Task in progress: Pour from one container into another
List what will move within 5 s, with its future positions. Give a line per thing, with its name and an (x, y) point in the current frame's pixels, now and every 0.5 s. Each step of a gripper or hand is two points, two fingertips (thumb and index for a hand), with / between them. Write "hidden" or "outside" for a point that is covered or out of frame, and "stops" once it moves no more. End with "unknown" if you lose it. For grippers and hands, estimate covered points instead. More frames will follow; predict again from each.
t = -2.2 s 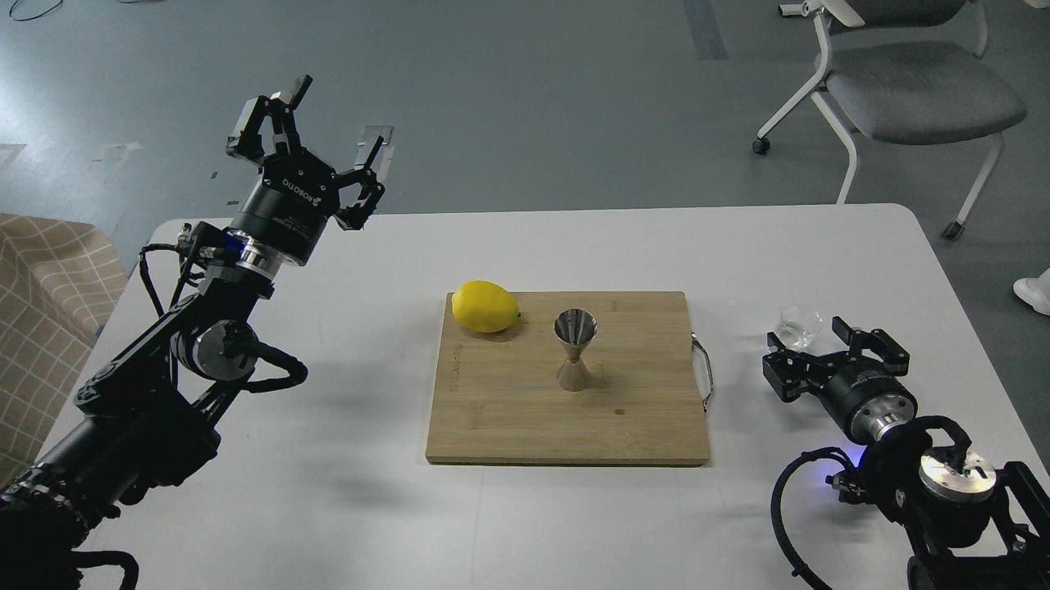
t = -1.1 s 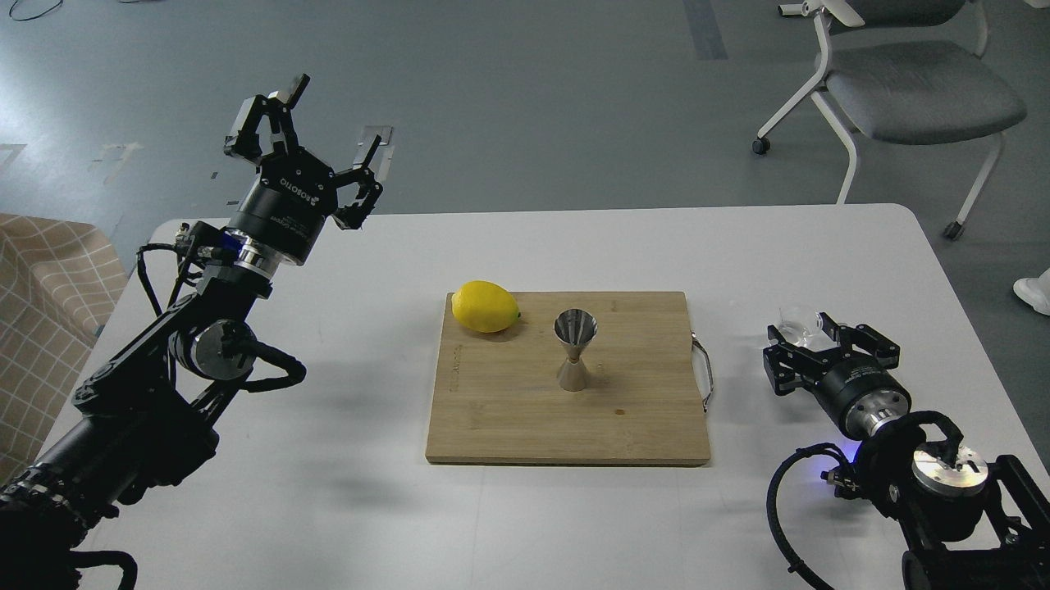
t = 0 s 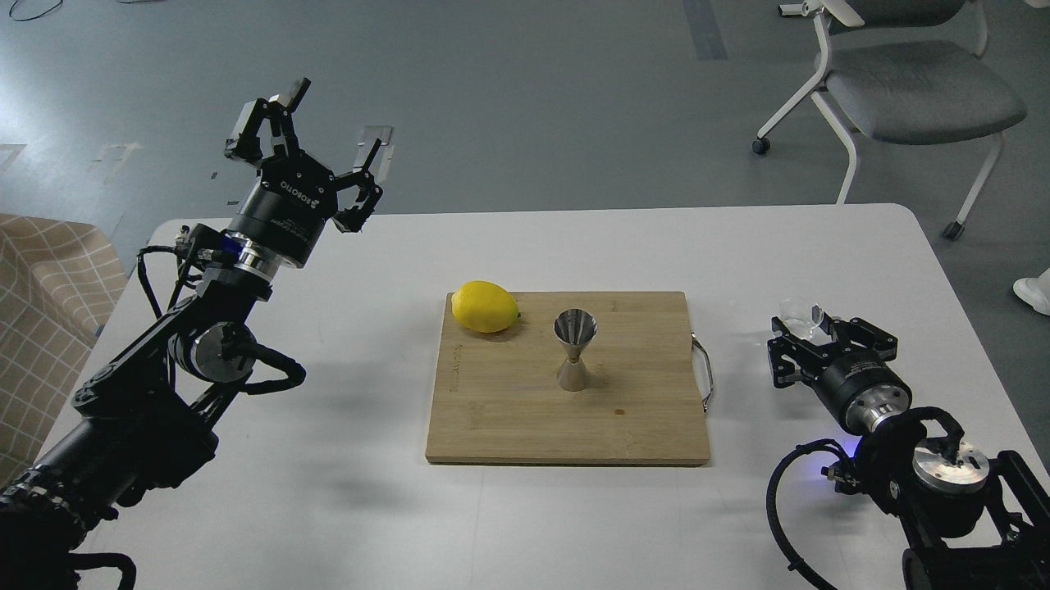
small clear glass cup: (799, 323) (788, 314) (784, 308) (780, 302) (776, 299) (779, 305) (793, 327) stops
robot's left gripper: (306, 85)/(371, 139) (306, 84)/(371, 137) (305, 85)/(370, 138) (304, 84)/(370, 138) (307, 86)/(371, 140) (306, 87)/(371, 141) (307, 88)/(371, 143) (305, 87)/(369, 141) (305, 87)/(369, 141) (305, 81)/(368, 137) (286, 70)/(350, 128)
robot's right gripper: (814, 313)/(777, 322) (799, 302)/(764, 312) (800, 293)/(774, 301) (789, 289)/(764, 298) (792, 281)/(752, 295) (794, 286)/(754, 299) (803, 308)/(759, 321) (817, 302)/(753, 321) (817, 268)/(746, 291) (819, 203)/(739, 235) (838, 174)/(759, 223)

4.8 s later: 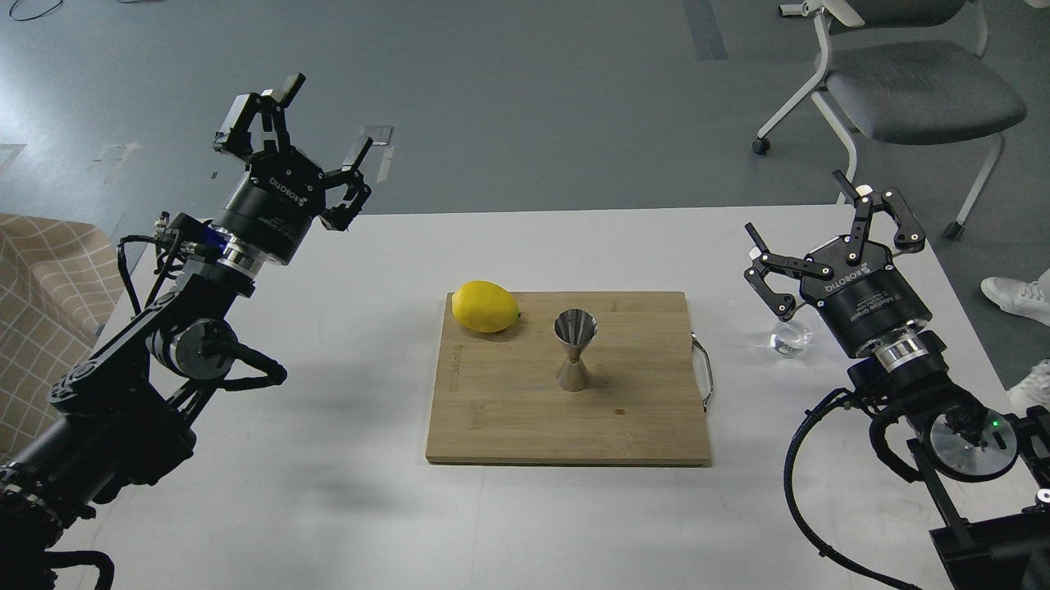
small clear glass cup: (792, 333) (792, 333) (792, 333) (792, 333) (793, 332) (796, 327) (801, 319) (813, 298) (826, 278) (899, 186) (1002, 69)
hand on the left: outside (1043, 20)/(1030, 26) (848, 114)/(836, 121) (767, 266)/(754, 282) (769, 307)/(762, 336) (780, 310)/(771, 333) (805, 302)/(797, 343) (820, 278)/(815, 316) (835, 254)/(832, 290) (907, 161)/(905, 200) (1002, 38)/(1007, 82)
hand on the right: outside outside outside (899, 69)/(902, 77) (871, 78)/(867, 89) (855, 85)/(847, 94) (850, 89)/(842, 98) (850, 89)/(841, 98) (850, 90)/(840, 98) (848, 90)/(838, 98) outside
robot's left gripper: (300, 80)/(363, 137) (273, 60)/(338, 120) (248, 49)/(316, 110) (247, 36)/(317, 99) (233, 48)/(302, 109) (234, 62)/(302, 123) (204, 51)/(275, 117) (147, 76)/(226, 139) (131, 102)/(211, 161) (95, 94)/(180, 154) (88, 110)/(174, 168)
robot's right gripper: (831, 180)/(751, 226) (850, 167)/(767, 219) (835, 171)/(754, 227) (834, 151)/(753, 211) (892, 124)/(800, 180) (933, 114)/(832, 167) (953, 130)/(852, 181) (959, 144)/(858, 194) (959, 154)/(860, 202) (985, 164)/(883, 209) (983, 187)/(883, 231)

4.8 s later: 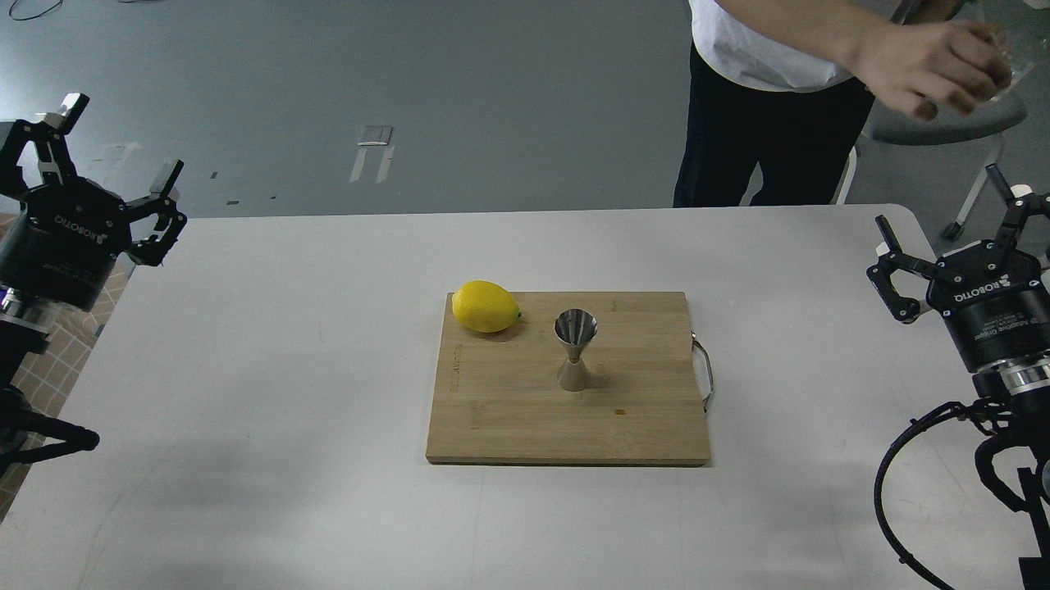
small clear glass cup: (1002, 69) hidden hidden hidden hidden hidden hidden hidden hidden hidden (696, 143)
hand on the left: (1002, 38)/(1007, 82) outside outside outside outside outside outside outside outside outside (494, 182)/(458, 192)
robot's left gripper: (83, 101)/(171, 160) (89, 127)/(173, 184) (34, 123)/(127, 179) outside/(75, 173) outside/(60, 167) outside/(62, 169) outside/(64, 171) outside/(66, 174) outside/(79, 183) outside/(84, 185) outside/(87, 186)
robot's right gripper: (984, 174)/(883, 218) (1000, 213)/(900, 254) (1047, 219)/(940, 256) outside/(960, 253) outside/(973, 251) outside/(969, 253) outside/(970, 252) outside/(968, 253) outside/(964, 255) stops

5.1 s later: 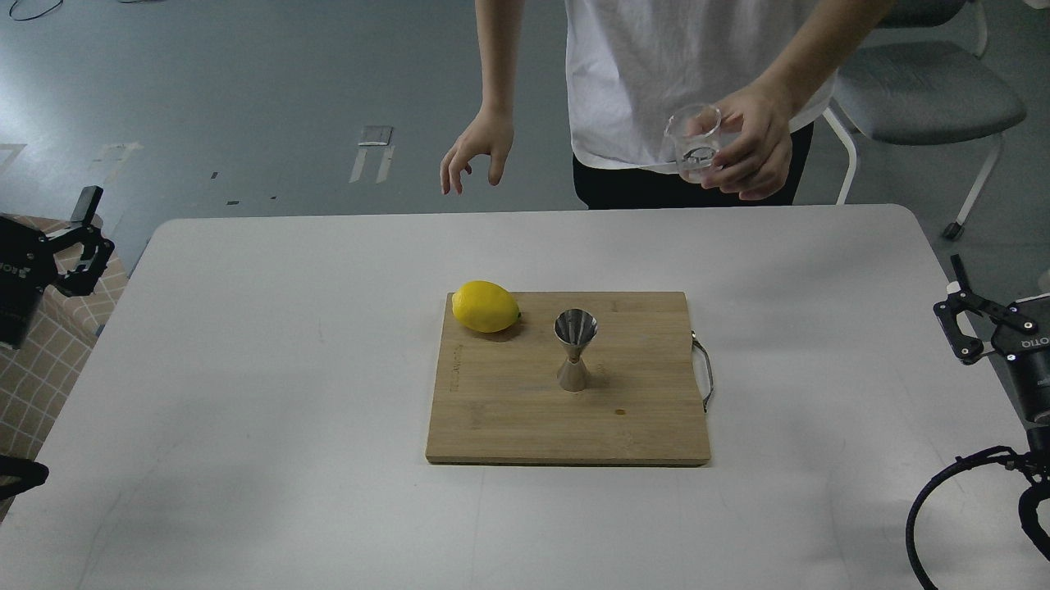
small clear glass cup: (696, 143) (622, 280) (615, 305) stops
hand on the left: (494, 182)/(458, 192) (487, 126)/(458, 130) (494, 136)/(464, 139) (489, 143)/(461, 147) (489, 141)/(461, 146) (491, 139)/(463, 144) stops
hand on the right: (694, 125)/(715, 161) (619, 257)/(638, 300) (615, 279)/(633, 321) stops
robot's left gripper: outside/(89, 187) outside/(91, 192) outside/(92, 192) outside/(92, 193) outside/(92, 193) outside/(92, 192) outside/(93, 191) outside/(99, 197) outside/(75, 234) outside outside
robot's right gripper: outside/(959, 258) outside/(953, 260) outside/(950, 260) outside/(950, 260) outside/(950, 261) outside/(949, 261) outside/(942, 268) (1041, 239)/(934, 268) (1027, 237)/(922, 265) stops

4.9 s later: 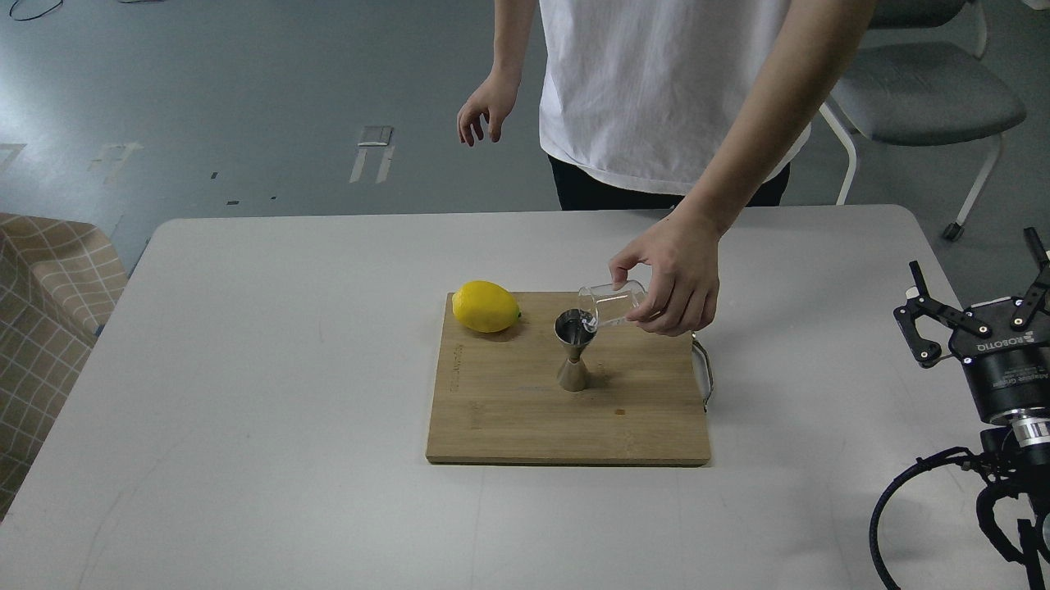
small clear glass cup: (612, 303) (612, 303) (610, 302) (608, 301) (597, 295) (592, 261) (652, 121) hidden hidden hidden hidden
hand on the left: (495, 141)/(471, 146) (497, 141)/(471, 146) (496, 143)/(471, 147) (497, 144)/(473, 149) (499, 143)/(474, 147) (504, 138)/(483, 146) (533, 113)/(524, 140) outside outside outside outside
hand on the right: (617, 279)/(628, 318) (617, 279)/(628, 318) (614, 279)/(624, 316) (614, 277)/(622, 315) (606, 268)/(608, 307) (607, 230)/(597, 270) (671, 89)/(655, 143) outside outside outside outside

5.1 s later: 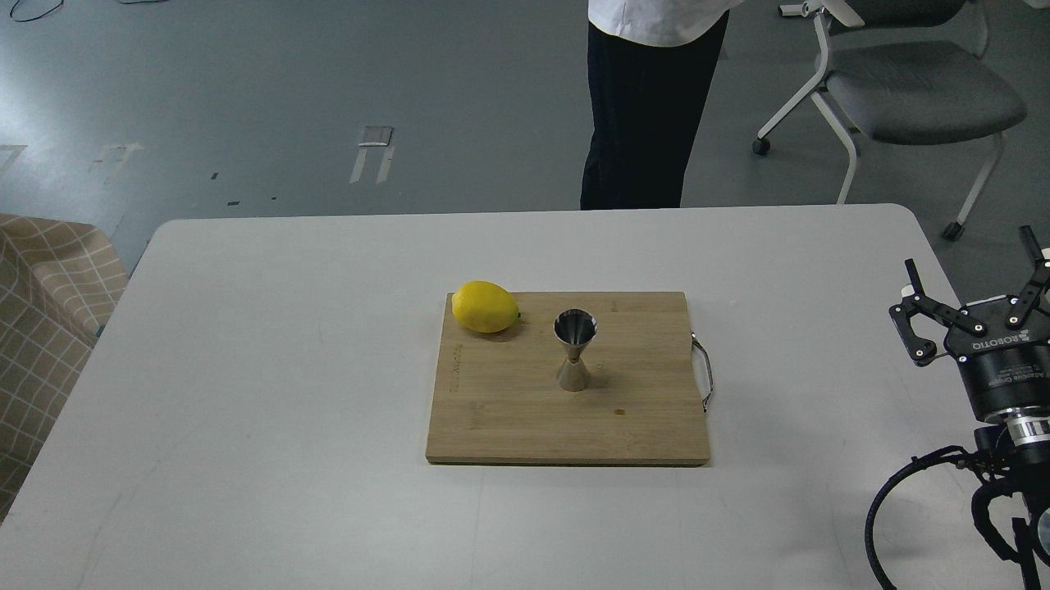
robot's right gripper: (1017, 234)/(912, 262) (1014, 235)/(909, 262) (1013, 236)/(909, 263) (1021, 233)/(915, 261) outside/(995, 249) outside/(1033, 273) outside outside outside outside outside

